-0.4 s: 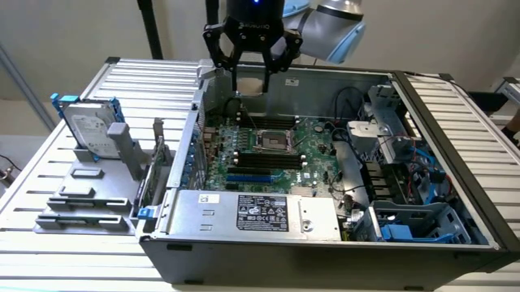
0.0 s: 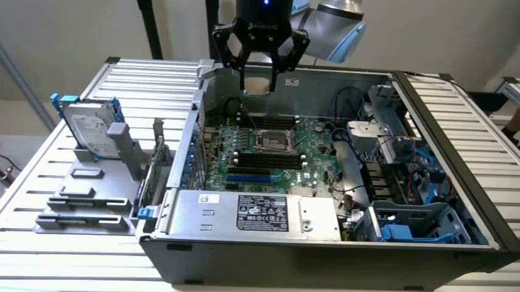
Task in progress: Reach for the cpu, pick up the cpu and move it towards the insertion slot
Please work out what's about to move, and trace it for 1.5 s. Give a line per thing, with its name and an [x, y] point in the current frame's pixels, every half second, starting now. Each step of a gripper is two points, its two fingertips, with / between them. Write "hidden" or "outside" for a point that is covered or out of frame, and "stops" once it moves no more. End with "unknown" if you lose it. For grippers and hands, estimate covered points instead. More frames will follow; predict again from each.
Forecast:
square metallic CPU: [257, 86] [265, 85] [271, 84] [277, 83]
black robot gripper: [242, 88]/[272, 90] [251, 88]/[280, 89] [258, 86]/[286, 88] [263, 84]/[291, 87]

